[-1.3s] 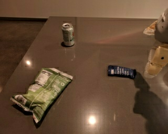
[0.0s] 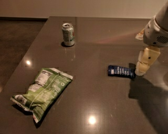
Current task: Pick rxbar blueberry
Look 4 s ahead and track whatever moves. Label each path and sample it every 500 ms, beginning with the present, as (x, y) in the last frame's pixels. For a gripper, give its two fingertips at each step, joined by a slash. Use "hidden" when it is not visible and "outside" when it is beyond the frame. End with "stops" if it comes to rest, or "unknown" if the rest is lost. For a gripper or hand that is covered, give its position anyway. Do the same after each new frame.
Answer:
blue RXBAR snack bar: (122, 72) (122, 72) (122, 72) (122, 72) (122, 72) (122, 72) (122, 67) (120, 60) (118, 53)
robot gripper: (139, 74)/(136, 37) (133, 80)/(129, 45) (129, 84)/(125, 51) (128, 85)/(123, 53) (126, 82)/(122, 58) (124, 77)/(123, 65) (123, 71)/(122, 62) (121, 64)/(120, 55) (119, 57)/(118, 48)

